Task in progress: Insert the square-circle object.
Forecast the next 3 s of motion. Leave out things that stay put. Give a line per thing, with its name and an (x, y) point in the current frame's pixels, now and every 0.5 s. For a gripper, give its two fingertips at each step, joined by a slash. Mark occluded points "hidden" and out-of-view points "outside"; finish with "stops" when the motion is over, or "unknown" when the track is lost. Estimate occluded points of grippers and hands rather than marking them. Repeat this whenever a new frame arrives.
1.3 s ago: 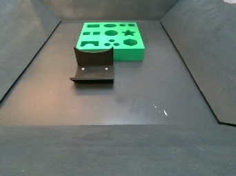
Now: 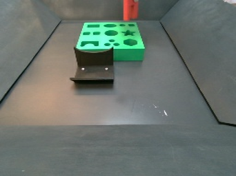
red square-circle peg: (131, 4) (130, 6) (131, 7) (129, 8) (126, 9) (129, 9) (129, 9)
robot gripper: (136, 1)/(128, 0) (135, 6)/(128, 4) (135, 8)/(129, 6) (132, 10)/(127, 8) (129, 12)/(124, 9) (132, 12)/(127, 9) (132, 12)/(127, 9)

